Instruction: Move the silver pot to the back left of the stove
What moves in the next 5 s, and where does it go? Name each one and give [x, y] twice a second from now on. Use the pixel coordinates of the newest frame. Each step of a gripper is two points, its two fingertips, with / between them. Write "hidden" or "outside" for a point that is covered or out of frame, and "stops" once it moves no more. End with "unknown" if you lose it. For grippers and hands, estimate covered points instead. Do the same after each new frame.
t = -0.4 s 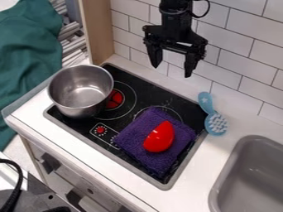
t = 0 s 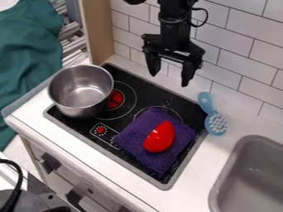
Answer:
silver pot: [80, 92] [80, 92] [80, 92] [80, 92] [80, 92] [79, 91] [76, 80] [93, 62] [109, 61] [115, 68] [119, 71]
black robot gripper: [153, 76]/[184, 87] [129, 84]/[159, 93] [105, 91]/[135, 99] [96, 99]/[124, 105] [101, 101]/[119, 108] [101, 100]/[110, 108] [100, 86]/[108, 94] [116, 67]/[124, 76] [130, 66]/[138, 75] [135, 75]/[143, 80] [132, 72]/[152, 79]

